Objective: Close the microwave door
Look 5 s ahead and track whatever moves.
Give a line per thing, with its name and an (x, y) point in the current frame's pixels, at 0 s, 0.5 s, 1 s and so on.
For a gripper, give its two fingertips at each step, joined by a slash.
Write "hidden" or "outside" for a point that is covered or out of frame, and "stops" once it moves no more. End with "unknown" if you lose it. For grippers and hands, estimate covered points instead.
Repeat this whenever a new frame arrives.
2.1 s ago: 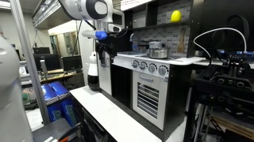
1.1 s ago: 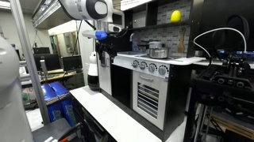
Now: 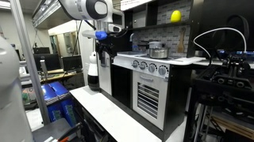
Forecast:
gripper: (112, 63)/(102, 60) (112, 63)/(102, 60) (112, 63)/(102, 60) (112, 63)/(102, 60) (112, 63)/(102, 60) (112, 63)/(102, 60) (112, 63)/(102, 60) (117, 55)/(106, 54) (123, 37)/(112, 38) (125, 25)/(114, 27) (126, 16)/(116, 19)

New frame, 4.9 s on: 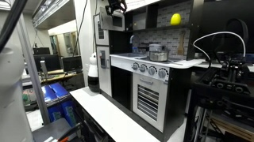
grey toy microwave door: (112, 20) (112, 20) (112, 20) (112, 20) (112, 20) (112, 20) (112, 20) (112, 20) (112, 20) (116, 19) (120, 19)
gripper: (126, 17)/(115, 20) (126, 14)/(116, 18) (117, 18)/(107, 19) (105, 17)/(95, 19) (99, 17)/(90, 20) (101, 26)/(93, 30) (103, 25)/(96, 30) (103, 22)/(97, 27) (104, 20)/(99, 26) (108, 16)/(104, 24) (112, 14)/(109, 23)

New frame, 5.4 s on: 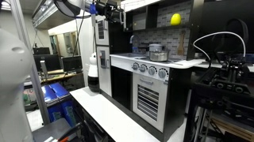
grey toy microwave door: (123, 19) (126, 19) (128, 19) (129, 19) (125, 19) (120, 19) (119, 19) (122, 19) (127, 19) stops
gripper: (123, 11)/(120, 21) (134, 14)/(130, 23) (137, 14)/(132, 24) (139, 13)/(134, 24) (131, 15)/(126, 24) (119, 17)/(113, 25) (118, 15)/(113, 25) (122, 13)/(118, 24) (133, 12)/(129, 23) (129, 20)/(124, 28) (118, 21)/(112, 27)

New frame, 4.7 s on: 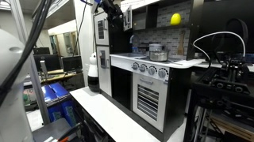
grey toy microwave door: (128, 19) (128, 19) (128, 19) (130, 19) (132, 19) (134, 19) stops
gripper: (123, 22)/(118, 29) (118, 19)/(112, 26) (125, 23)/(119, 29) (133, 21)/(127, 29) (135, 16)/(130, 24) (139, 16)/(133, 24) (140, 16)/(134, 24) (141, 17)/(135, 24) (141, 18)/(134, 25) (141, 18)/(134, 25) (138, 20)/(131, 26)

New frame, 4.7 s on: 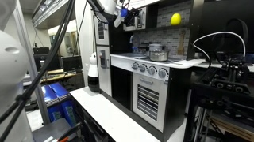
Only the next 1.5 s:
gripper: (141, 18)/(134, 25) (132, 23)/(125, 28) (128, 22)/(120, 27) (123, 9)/(114, 13)

